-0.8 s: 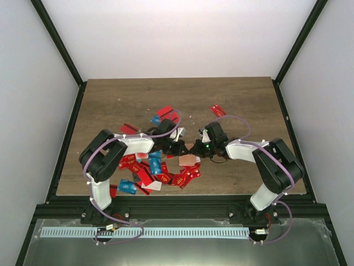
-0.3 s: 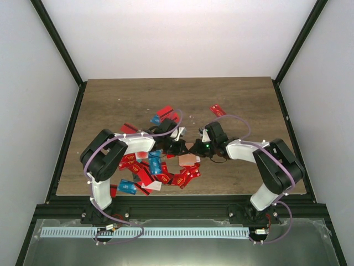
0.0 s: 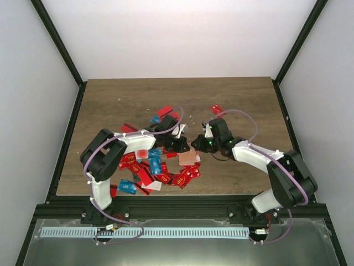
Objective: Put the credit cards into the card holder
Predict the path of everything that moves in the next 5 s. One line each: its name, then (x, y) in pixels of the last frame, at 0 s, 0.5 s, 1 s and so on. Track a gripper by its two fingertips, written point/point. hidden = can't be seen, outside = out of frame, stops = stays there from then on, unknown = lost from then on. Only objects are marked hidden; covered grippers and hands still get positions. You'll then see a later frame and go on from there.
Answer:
robot's right gripper: (191, 144)/(192, 144) (193, 147)/(193, 147) (190, 151)/(190, 151) (190, 152)/(190, 152) (190, 151)/(190, 151) (190, 151)/(190, 151) (194, 151)/(194, 151) (196, 151)/(196, 151) (193, 151)/(193, 151) stops

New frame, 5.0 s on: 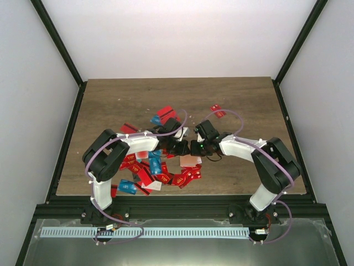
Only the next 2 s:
robot's left gripper: (189, 153)/(190, 153) (176, 142)/(192, 145) (131, 110)/(153, 110) (94, 128)/(116, 123) (95, 128)/(115, 125)
robot's right gripper: (191, 152)/(191, 152) (191, 138)/(203, 139) (208, 107)/(229, 110) (230, 126)/(251, 129) (231, 125)/(252, 125)

